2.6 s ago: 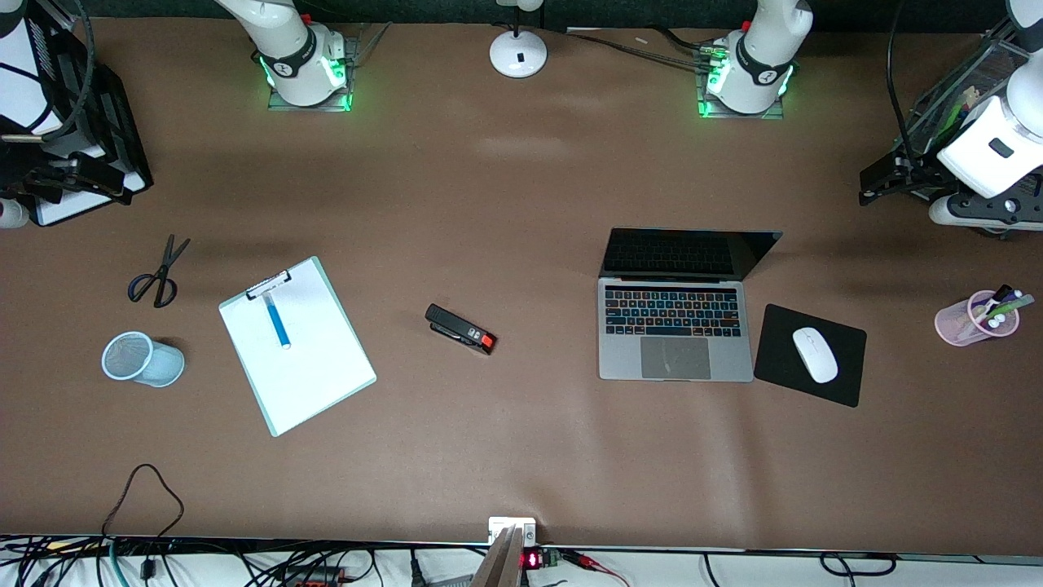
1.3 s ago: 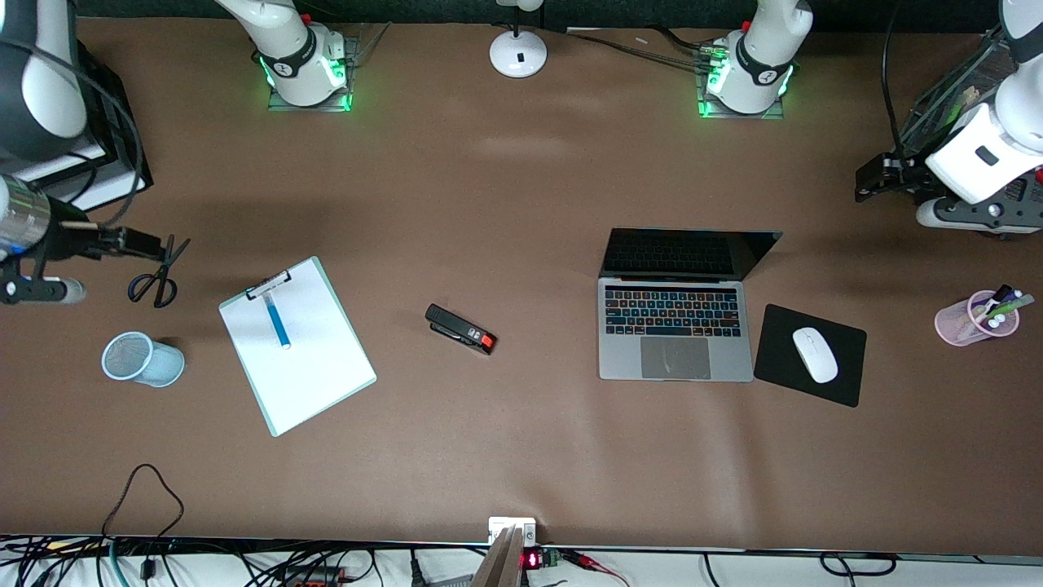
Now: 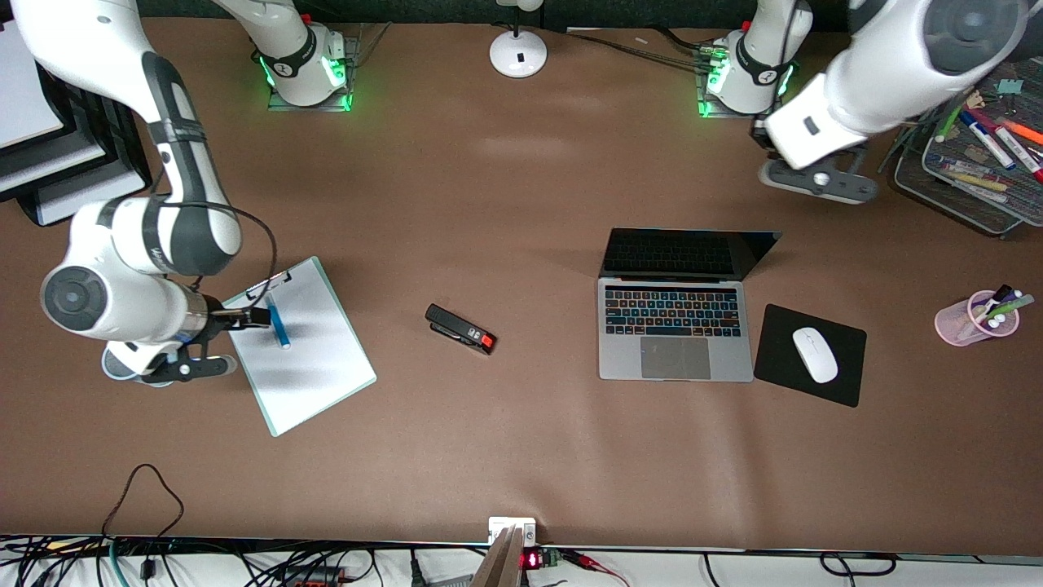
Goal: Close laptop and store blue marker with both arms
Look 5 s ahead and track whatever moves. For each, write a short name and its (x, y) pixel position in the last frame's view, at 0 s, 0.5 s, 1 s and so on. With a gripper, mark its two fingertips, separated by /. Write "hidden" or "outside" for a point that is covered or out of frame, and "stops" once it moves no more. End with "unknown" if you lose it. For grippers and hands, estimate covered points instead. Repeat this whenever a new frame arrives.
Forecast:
silver laptop: (680, 305) (680, 305) (680, 306) (679, 309) (676, 321) (675, 329) stops
blue marker: (277, 320) (277, 320) (277, 320) (277, 320) (277, 320) (277, 320) (277, 320) (277, 320) (277, 320) (267, 329) (224, 329)
robot's left gripper: (769, 153)/(770, 153) (695, 180)/(695, 180) (685, 205)/(685, 205) (695, 238)/(695, 238) (702, 266)/(702, 266) (694, 301)/(694, 301) (683, 320)/(683, 320) (673, 332)/(674, 332) (673, 337)/(674, 337) (674, 337)/(676, 338) (702, 313)/(706, 314)
robot's right gripper: (216, 331)/(265, 324) (234, 349)/(279, 334) (247, 358)/(287, 337) (255, 356)/(289, 337) (263, 351)/(291, 336) (268, 349)/(288, 338) (270, 348)/(286, 339) (274, 346)/(286, 340) (276, 345)/(284, 341) (269, 355)/(277, 351) (233, 368)/(242, 363)

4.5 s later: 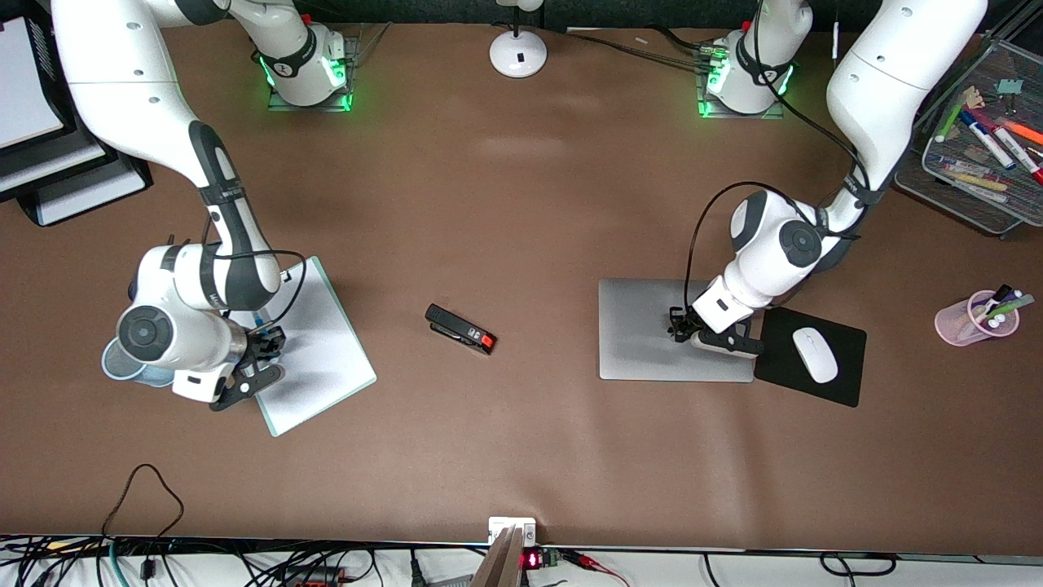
blue marker: (266, 329) (220, 329) hidden hidden hidden (50, 305) (77, 317) (92, 335) (102, 343) (114, 344) (119, 345)
robot's left gripper: (675, 337)/(677, 338) (704, 309)/(711, 310) (730, 262)/(771, 269) (773, 223)/(832, 234) (865, 193)/(930, 208) (863, 194)/(925, 206) stops
robot's right gripper: (267, 357)/(275, 353) (229, 367)/(238, 362) (173, 353)/(183, 346) (135, 352)/(143, 343) (76, 331)/(83, 320) (52, 311)/(58, 300) (86, 320)/(90, 310) (90, 343)/(95, 333) (101, 346)/(105, 337) (113, 347)/(118, 338) (120, 346)/(124, 337)

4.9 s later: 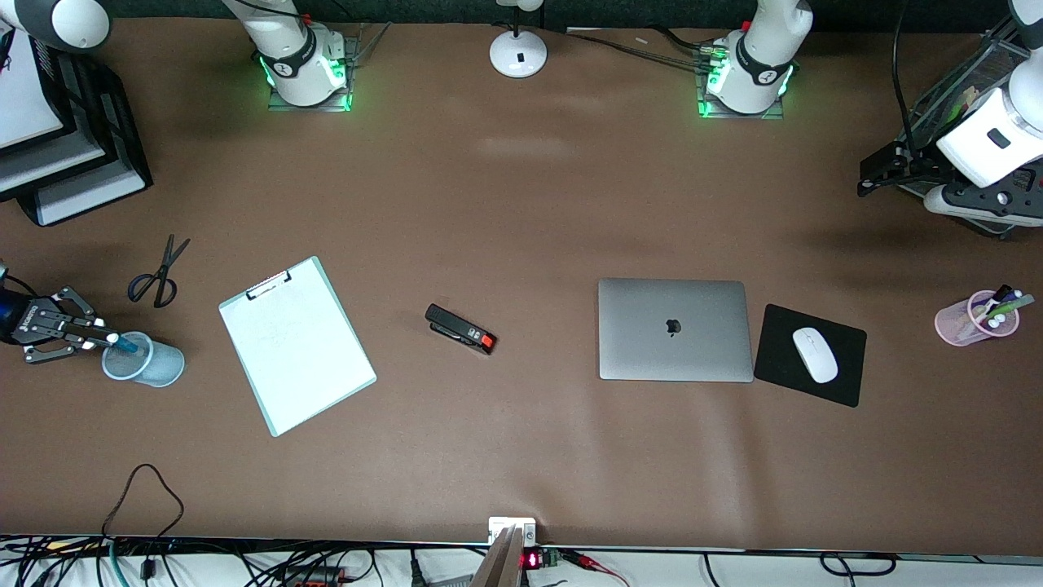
blue marker: (119, 344) (120, 347) (126, 349) (129, 349) (132, 353) (140, 360) stops
robot's right gripper: (119, 346)/(123, 337) (118, 351)/(123, 342) (127, 351)/(131, 343) (129, 353)/(133, 344) (129, 355)/(133, 347) (125, 360)/(133, 344) (103, 373)/(128, 329) (78, 364)/(102, 315) (50, 352)/(75, 299) (42, 349)/(68, 293) (45, 345)/(69, 285)

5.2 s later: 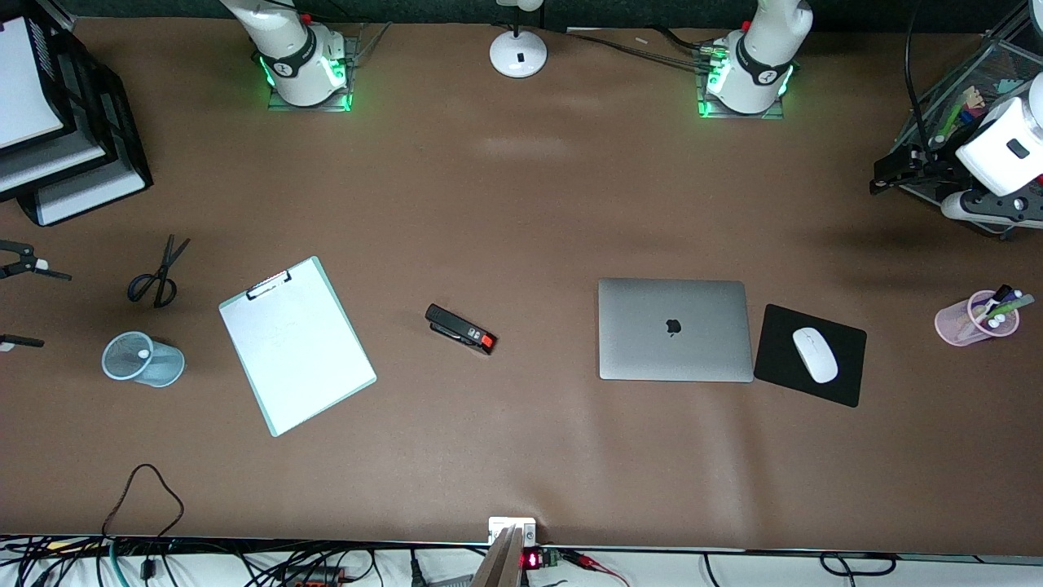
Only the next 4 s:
robot's right gripper: (47, 342)/(73, 282) (79, 318)/(111, 260) (135, 286)/(175, 242) (145, 257)/(198, 236) (97, 228)/(159, 225) (69, 231)/(132, 234) (73, 219)/(135, 221) (72, 219)/(135, 220) (61, 216)/(125, 217)

